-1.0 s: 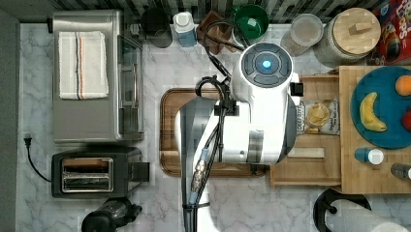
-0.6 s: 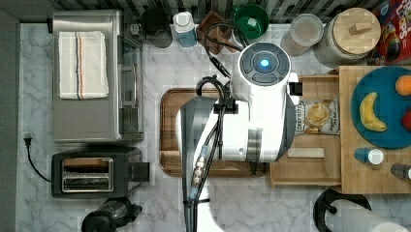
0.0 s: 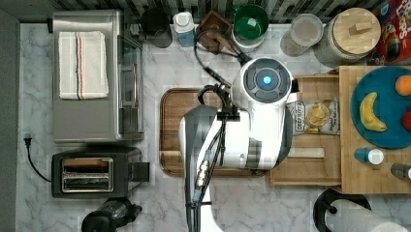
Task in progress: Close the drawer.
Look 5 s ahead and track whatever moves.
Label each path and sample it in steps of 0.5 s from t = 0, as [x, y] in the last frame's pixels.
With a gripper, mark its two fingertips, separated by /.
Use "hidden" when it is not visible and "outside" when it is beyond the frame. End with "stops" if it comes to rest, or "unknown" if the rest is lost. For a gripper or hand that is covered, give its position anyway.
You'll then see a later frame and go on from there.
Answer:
wooden drawer with black handle: [308, 130] [308, 130] [308, 130] [308, 130] [308, 130] [313, 130] [328, 130] [347, 130] [367, 130] [376, 130] [376, 130]
bag of potato chips: [311, 117] [311, 117] [311, 117] [311, 117] [311, 117] [315, 117] [322, 117] hidden hidden hidden hidden
pale rectangular bar: [306, 153] [306, 153] [306, 153] [306, 153] [306, 153] [308, 153] [315, 153] hidden hidden hidden hidden
gripper: [249, 111]/[234, 101] [247, 127]/[219, 117] [228, 121]/[216, 119] [222, 126]/[217, 126] [229, 133]/[224, 133] [250, 129]/[245, 129] [270, 129]/[264, 129] [288, 125]/[283, 126] [316, 125]/[311, 125] [320, 125]/[315, 125] [320, 125]/[315, 125]

